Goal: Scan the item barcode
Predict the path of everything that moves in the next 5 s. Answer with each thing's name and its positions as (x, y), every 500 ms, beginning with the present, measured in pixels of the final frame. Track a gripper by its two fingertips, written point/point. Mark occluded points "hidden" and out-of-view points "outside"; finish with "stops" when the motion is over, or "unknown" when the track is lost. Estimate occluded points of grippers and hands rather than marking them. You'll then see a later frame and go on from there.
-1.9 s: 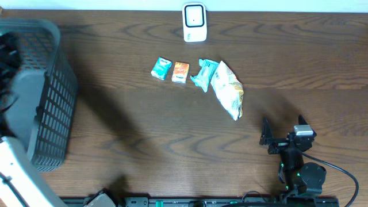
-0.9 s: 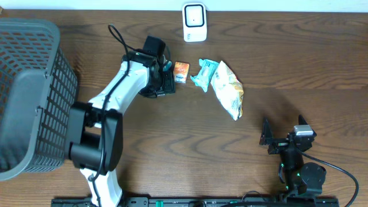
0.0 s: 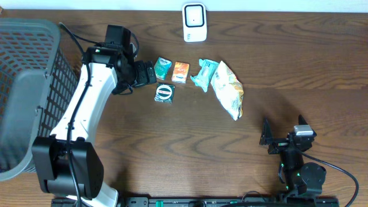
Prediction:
robot's right gripper: (265, 118)/(297, 116) (265, 118)/(297, 116) (265, 118)/(297, 116) (266, 117)/(298, 114) (271, 124)/(299, 109) (292, 109)/(333, 90) (252, 47)/(276, 34) (217, 67)/(239, 63) (217, 77)/(244, 73) (218, 91)/(242, 84) (228, 92)/(228, 92)

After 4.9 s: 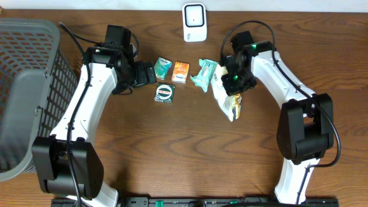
yellow and white snack bag: (227, 91) (233, 70) (266, 66) (256, 79) (253, 79) (249, 75) (245, 72) (227, 57) (213, 52) (205, 53) (202, 55)
robot's right gripper: (229, 92)/(229, 92) (238, 70)/(238, 70) (270, 65)/(270, 65) (227, 78)/(243, 74) (227, 66)/(255, 62) (239, 80)/(265, 78) (251, 83)/(255, 83) (217, 68)/(218, 68) (214, 61)/(214, 61) (203, 67)/(202, 67) (200, 68)/(200, 68)

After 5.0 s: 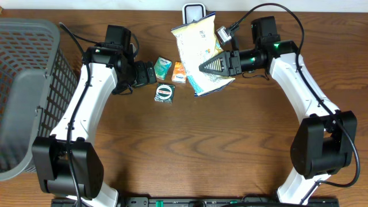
yellow and white snack bag: (202, 55) (202, 55) (210, 56) (232, 59) (237, 71) (242, 82) (242, 84) (239, 83) (229, 74) (225, 73) (222, 63)
robot's right gripper: (200, 68)/(200, 68) (200, 68)/(200, 68) (200, 68)/(200, 68) (236, 67)/(237, 67) (250, 85)/(262, 85) (226, 66)/(248, 65) (235, 73)/(259, 73) (242, 82)/(243, 82) (230, 54)/(231, 54) (217, 76)/(235, 76) (225, 64)/(226, 64)

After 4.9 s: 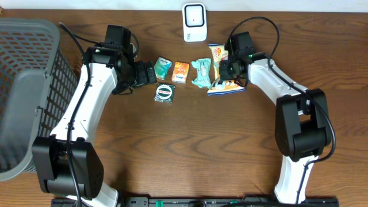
yellow and white snack bag: (225, 70) (210, 38) (197, 28) (194, 30) (232, 39) (292, 54) (336, 65) (333, 65) (340, 65) (345, 65) (345, 65)
robot's right gripper: (225, 71)/(226, 71) (207, 25)/(208, 25) (196, 33)/(197, 34) (191, 35)/(192, 35) (247, 32)/(247, 32) (338, 60)/(357, 78) (294, 38)/(308, 53) (315, 56)/(316, 57) (335, 61)/(336, 61) (306, 28)/(319, 35) (220, 45)/(237, 47)

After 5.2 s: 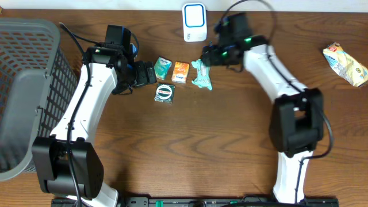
light teal wipes pack: (202, 74) (203, 74) (208, 74) hidden hidden (206, 71) hidden (218, 76) (217, 91) (217, 91) (211, 90)
robot's right gripper: (202, 59)/(221, 58) (199, 75)/(209, 75) (205, 74)/(211, 74) (200, 76)/(214, 73) (198, 84)/(211, 77) (208, 80)/(212, 78) (208, 76)/(210, 76) (214, 89)/(215, 91) (236, 81)/(241, 87) (218, 80)/(229, 83) (214, 87)/(217, 87)

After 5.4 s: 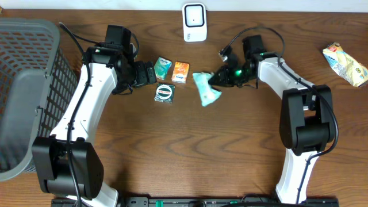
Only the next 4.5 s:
light teal wipes pack: (206, 89) (205, 89) (204, 89) (202, 90) (204, 59) (207, 36) (206, 37) (206, 39) (227, 60) hidden
robot's right gripper: (209, 81)/(209, 81) (206, 67)/(219, 71) (200, 83)/(216, 85) (200, 87)/(200, 87) (203, 56)/(203, 56) (205, 35)/(205, 35) (204, 36)/(204, 36) (204, 37)/(204, 37) (225, 61)/(225, 61) (245, 71)/(245, 71)

